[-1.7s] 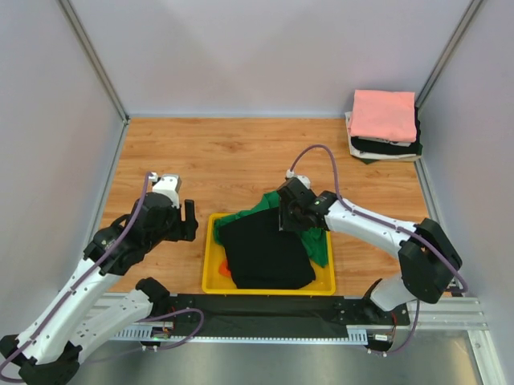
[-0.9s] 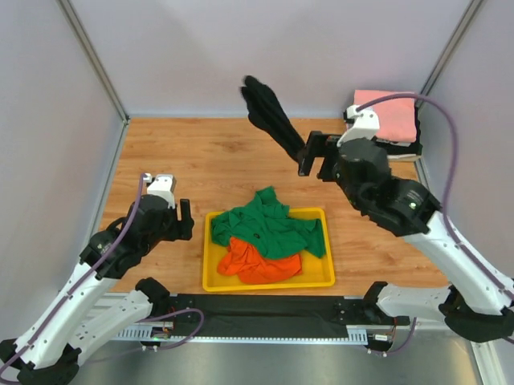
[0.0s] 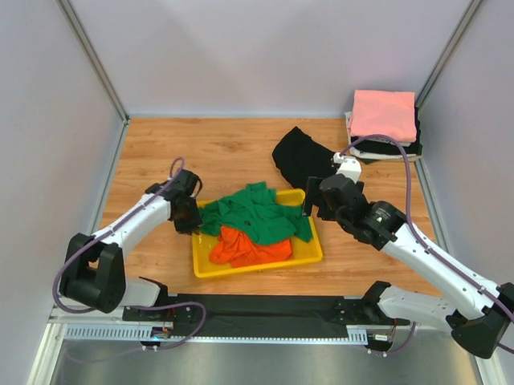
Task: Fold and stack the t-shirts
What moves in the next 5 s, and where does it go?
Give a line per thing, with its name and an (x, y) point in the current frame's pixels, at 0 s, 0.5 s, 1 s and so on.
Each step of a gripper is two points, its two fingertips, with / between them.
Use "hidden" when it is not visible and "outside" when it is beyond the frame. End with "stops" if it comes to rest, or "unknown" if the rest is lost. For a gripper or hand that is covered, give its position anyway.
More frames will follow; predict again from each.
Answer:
black t-shirt: (307, 164) (307, 164) (307, 164) (306, 164) (289, 146) (278, 192) (274, 223) (274, 225) (276, 223) (278, 218) (280, 217)
yellow plastic bin: (255, 233) (188, 181) (161, 148) (156, 141) stops
green t-shirt: (255, 213) (179, 166) (147, 140) (144, 133) stops
orange t-shirt: (249, 248) (198, 186) (170, 151) (166, 143) stops
robot's left gripper: (197, 233)/(197, 233) (140, 208)/(140, 208) (137, 178)/(137, 178) (141, 178)/(140, 164) (140, 172)/(141, 158) (135, 171)/(142, 160) (157, 208)/(167, 199) (159, 216)/(170, 209) (172, 219)/(183, 213) (211, 226)/(223, 222) (229, 229)/(229, 229)
robot's right gripper: (305, 202)/(336, 205) (305, 203)/(335, 206) (327, 186)/(344, 195) (311, 187)/(318, 190) (291, 155)/(291, 155) (308, 116)/(308, 116) (278, 211)/(299, 210) (251, 262)/(269, 255) (259, 252)/(259, 252) (307, 196)/(307, 196) (321, 213)/(321, 213)

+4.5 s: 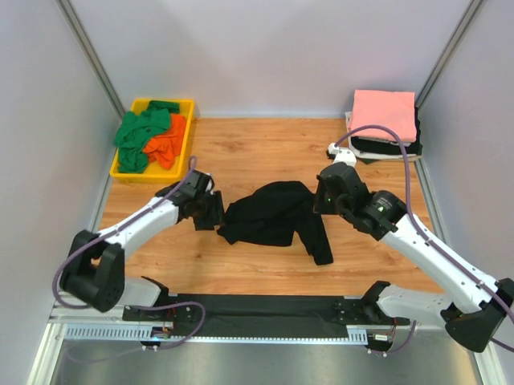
black t-shirt: (278, 217) (280, 217) (285, 183) (272, 208) (268, 231) (267, 247) stops
robot's left gripper: (215, 228)/(227, 225) (227, 227)/(227, 227) (180, 149)/(180, 149) (155, 158)/(155, 158) (170, 194)/(184, 191) (167, 210)/(178, 205) (173, 228)/(183, 221) (190, 230)/(197, 225) (179, 221)/(190, 215) (186, 221)/(188, 219) (183, 217)/(183, 217)
robot's right gripper: (313, 200)/(313, 200) (323, 212)/(323, 212) (369, 164)/(369, 164) (399, 174)/(399, 174) (345, 186)/(365, 192) (325, 232)/(340, 237) (292, 274)/(312, 273) (295, 241)/(315, 243) (301, 232)/(320, 234) (309, 233)/(328, 235) (315, 231)/(333, 234)

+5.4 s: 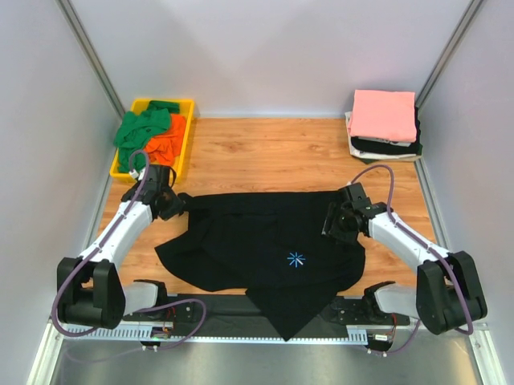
black t-shirt: (267, 247) (267, 247) (267, 247) (267, 247) (267, 246) (267, 243) (273, 236) (290, 240) (276, 223) stops
robot's left gripper: (179, 210)/(179, 210) (178, 211)/(178, 211) (178, 211)/(178, 211) (177, 211)/(177, 211) (178, 212)/(178, 212) (163, 173)/(163, 173) (81, 167)/(81, 167) (75, 123)/(75, 123) (174, 134)/(175, 134) (171, 159)/(179, 154) (197, 191)/(204, 188)
robot's right gripper: (321, 236)/(336, 241) (318, 249)/(330, 254) (322, 249)/(323, 249) (322, 245)/(326, 247) (323, 247)/(323, 247) (341, 183)/(341, 183) (475, 205)/(475, 205) outside (334, 84)/(351, 88) (314, 140)/(339, 146) (306, 155)/(329, 161)

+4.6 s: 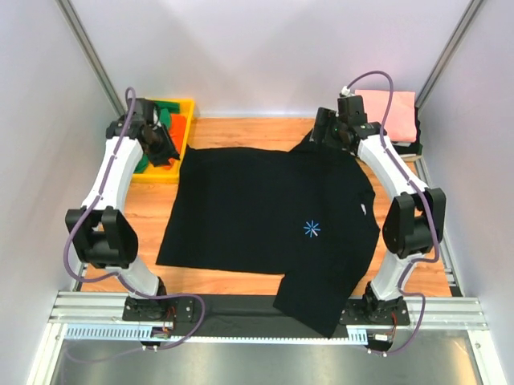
black t-shirt: (275, 221) (275, 220) (276, 205) (278, 201) (278, 201) (278, 201) (278, 201) (279, 201) (279, 198) (276, 187) (274, 177)
robot's left gripper: (172, 164)/(180, 159) (200, 187)/(206, 184) (206, 168)/(211, 165) (192, 148)/(198, 145) (174, 247)/(182, 242) (168, 264)/(182, 251) (179, 242)/(179, 242) (179, 235)/(179, 235) (178, 236)/(178, 236) (170, 215)/(170, 215) (175, 193)/(175, 193)
robot's right gripper: (313, 139)/(338, 146) (305, 153)/(328, 159) (300, 133)/(320, 140) (306, 105)/(328, 114) (315, 211)/(343, 221) (325, 239)/(350, 255) (318, 262)/(345, 276) (317, 289)/(337, 296) (329, 290)/(329, 290) (331, 226)/(331, 226) (331, 170)/(331, 170)

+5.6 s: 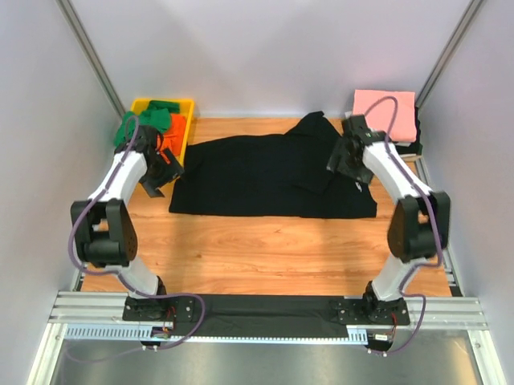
black t-shirt: (274, 173) (274, 173) (274, 173) (274, 176) (278, 195) (281, 209) stops
robot's left gripper: (165, 195)/(183, 181) (168, 216)/(185, 201) (179, 208)/(180, 207) (174, 165)/(174, 165) (175, 233)/(175, 233) (174, 244)/(182, 234) (155, 205)/(169, 197) (158, 222)/(170, 217) (159, 220)/(170, 214) (164, 208)/(171, 205) (185, 161)/(194, 158)
robot's right gripper: (335, 174)/(360, 183) (343, 205)/(361, 219) (351, 208)/(354, 210) (364, 148)/(364, 148) (367, 237)/(367, 237) (371, 224)/(385, 242) (336, 147)/(354, 158) (315, 118)/(331, 125) (317, 129)/(329, 134) (320, 133)/(320, 133) (316, 136)/(316, 136)

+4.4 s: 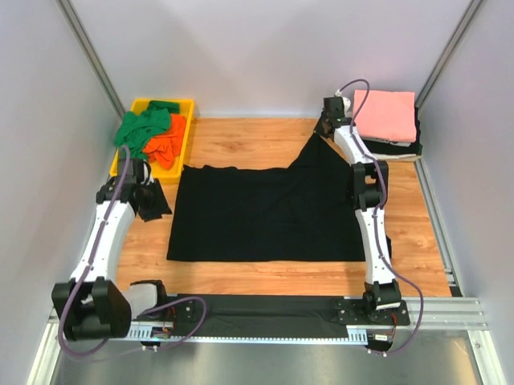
robot's left gripper: (163, 215)/(171, 212) (183, 162)/(191, 159) (191, 169)/(203, 165) (200, 169)/(202, 168) (203, 169)/(203, 169) (196, 165)/(196, 165) (193, 189)/(193, 189) (191, 196)/(191, 196) (194, 197)/(194, 197) (194, 195)/(194, 195) (189, 183)/(189, 183)
robot's right gripper: (321, 132)/(321, 132) (317, 139)/(317, 139) (319, 133)/(319, 133) (322, 135)/(322, 135) (324, 133)/(324, 133) (342, 128)/(342, 128) (326, 133)/(342, 140) (309, 129)/(325, 132) (314, 139)/(318, 140) (318, 140)/(318, 140) (340, 152)/(340, 152)

